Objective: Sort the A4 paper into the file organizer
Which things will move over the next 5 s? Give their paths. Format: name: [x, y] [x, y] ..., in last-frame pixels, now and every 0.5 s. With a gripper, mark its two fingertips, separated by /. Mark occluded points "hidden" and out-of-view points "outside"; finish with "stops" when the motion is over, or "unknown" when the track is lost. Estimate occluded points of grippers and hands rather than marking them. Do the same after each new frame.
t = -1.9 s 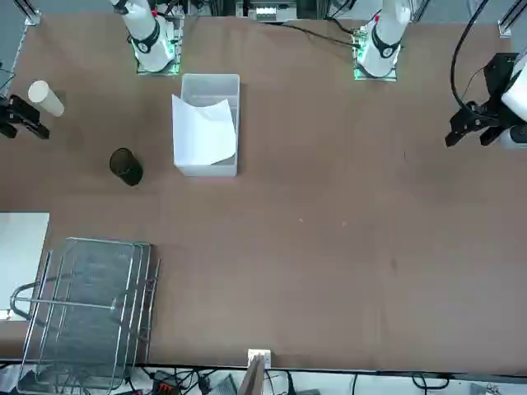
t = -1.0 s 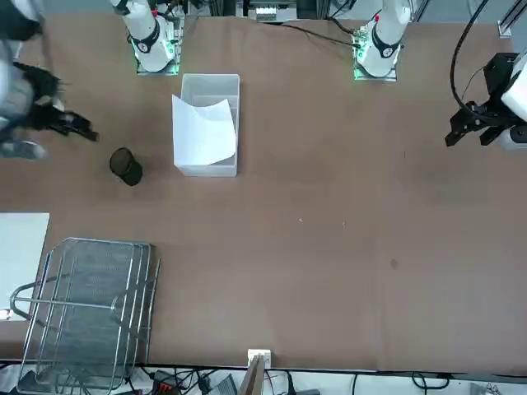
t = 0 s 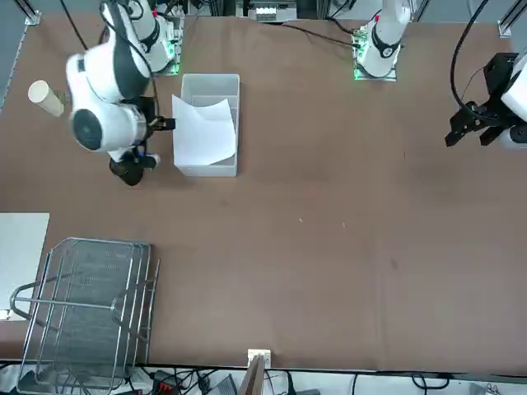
white A4 paper sheet: [203, 132] [203, 132] [203, 132] [203, 132] [203, 132] [192, 135] [170, 149] [123, 190] [77, 231] [55, 277] [51, 285]
left gripper: [175, 124]/[170, 126] [183, 122]/[179, 124] [187, 120]/[183, 123] [187, 121]/[185, 123] [188, 122]/[186, 123] [173, 121]/[172, 124] [146, 129]/[145, 134] [99, 167]/[97, 170] [51, 204]/[49, 207] [41, 227]/[39, 230] [48, 231]/[46, 234]

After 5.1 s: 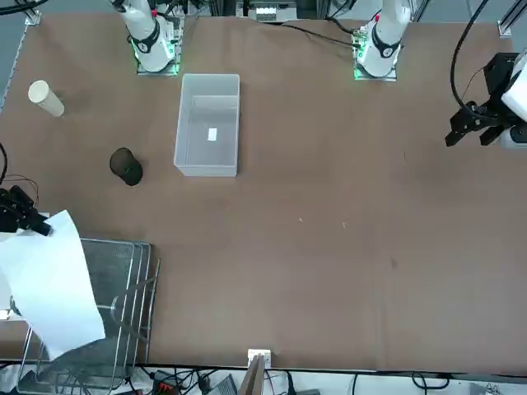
white A4 paper sheet: [51, 283] [55, 283] [77, 274] [88, 260] [75, 280] [76, 305] [79, 315] [80, 314] stops
left gripper: [50, 230]/[48, 234] [54, 225]/[51, 229] [77, 217]/[75, 220] [84, 213]/[82, 216] [73, 229]/[70, 232] [80, 251]/[77, 254] [89, 259]/[86, 263] [91, 251]/[83, 265] [88, 235]/[77, 253] [77, 218]/[71, 227] [67, 198]/[56, 201]

